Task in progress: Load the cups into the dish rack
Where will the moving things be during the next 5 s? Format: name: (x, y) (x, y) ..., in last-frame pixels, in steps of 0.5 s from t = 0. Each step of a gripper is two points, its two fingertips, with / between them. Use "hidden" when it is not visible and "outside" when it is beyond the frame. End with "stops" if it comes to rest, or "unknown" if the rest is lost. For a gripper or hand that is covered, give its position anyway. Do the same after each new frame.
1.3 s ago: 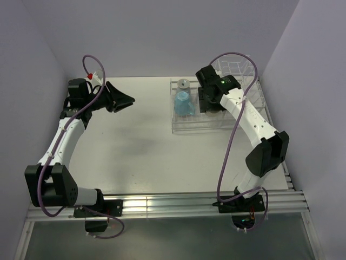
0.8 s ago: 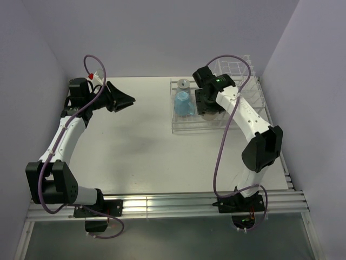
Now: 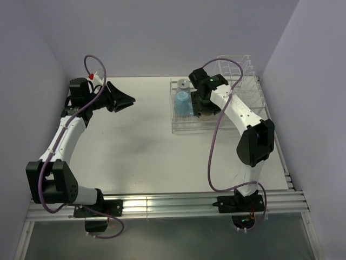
robot's left gripper: (132, 103)/(135, 99) (133, 103)/(135, 100) (133, 103)/(135, 100) (133, 104)/(135, 100) (133, 104)/(135, 100) (133, 104)/(135, 101) (133, 104)/(135, 101) (133, 105)/(135, 101) (133, 105)/(136, 102) (130, 105)/(133, 102) (118, 102)/(125, 100)
robot's right gripper: (200, 116)/(214, 114) (200, 116)/(214, 114) (200, 117)/(214, 114) (199, 119)/(215, 116) (196, 110)/(213, 107) (198, 108)/(214, 106) (200, 107)/(213, 106) (200, 105)/(215, 104) (201, 102)/(217, 101) (187, 89)/(208, 88) (211, 106)/(231, 105)

